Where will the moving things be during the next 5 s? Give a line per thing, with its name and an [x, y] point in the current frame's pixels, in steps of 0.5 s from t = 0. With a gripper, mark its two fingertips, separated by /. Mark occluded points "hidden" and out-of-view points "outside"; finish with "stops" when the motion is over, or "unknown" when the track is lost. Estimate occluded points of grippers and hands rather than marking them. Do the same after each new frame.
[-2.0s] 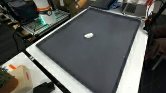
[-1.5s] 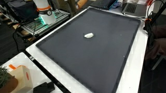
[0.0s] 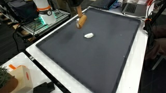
wooden roller: [81, 19] [81, 20] [83, 24] [85, 26] [86, 29] [88, 30] [89, 30] [91, 30] [91, 30] [89, 30] [89, 31]
gripper: [76, 2]/[79, 0] [76, 4]/[79, 2] [80, 10]/[81, 7] [80, 15]/[81, 12] [84, 18]/[85, 15] [86, 18]/[87, 16] [87, 18]/[88, 16] [89, 18]/[89, 16] [92, 18]/[93, 15] [87, 16]/[88, 13] [86, 18]/[88, 15]

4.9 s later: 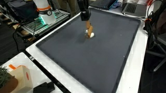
wooden roller: [89, 30] [89, 33] [88, 33] [88, 33] [85, 33] [82, 34] [81, 26] [84, 22] [85, 24] [86, 26] [89, 28]
gripper: [86, 17]/[87, 14] [87, 21]/[88, 18] [87, 20]/[88, 18] [87, 20]/[88, 18] [86, 21]/[86, 19] [83, 23]/[84, 21] [78, 15]/[80, 11] [79, 8]/[82, 5] [81, 10]/[84, 7] [82, 14]/[85, 12] [87, 17]/[90, 15]

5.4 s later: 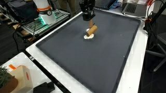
wooden roller: [91, 29] [91, 27] [91, 27] [88, 30] [87, 32] [89, 32] [91, 33] [92, 32] [94, 31] [95, 30] [92, 29]
gripper: [88, 17]/[91, 15] [88, 17]/[91, 14] [88, 13]/[91, 10] [84, 19]/[87, 17] [85, 20]/[88, 18] [87, 20]/[90, 18] [89, 20]/[93, 18] [92, 21]/[96, 20] [94, 26]/[98, 24] [91, 16]/[96, 13] [84, 13]/[88, 11]

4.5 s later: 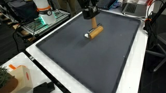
wooden roller: [95, 29] [92, 29] [90, 30] [90, 33] [87, 32] [84, 32] [79, 31] [76, 18] [80, 7] [80, 6] [81, 9]
gripper: [90, 15]/[95, 13] [84, 13]/[88, 11] [86, 18]/[89, 16] [87, 21]/[91, 19] [86, 21]/[89, 19] [81, 21]/[84, 19] [77, 22]/[81, 19] [68, 4]/outside outside outside outside

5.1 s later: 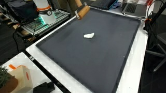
wooden roller: [82, 10] [82, 12] [79, 10] [75, 2] [76, 2] [79, 1] [82, 1] [85, 1] [87, 1] [89, 1] [92, 0]

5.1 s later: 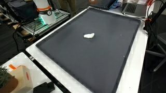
wooden roller: [93, 0] [98, 1] [100, 3] [99, 5] [99, 9] [100, 14] [100, 15] [101, 17] [104, 20] [106, 23] [105, 25]
gripper: outside outside outside outside outside outside outside outside [116, 2]/outside [116, 6]/[118, 4] [115, 9]/[117, 7]

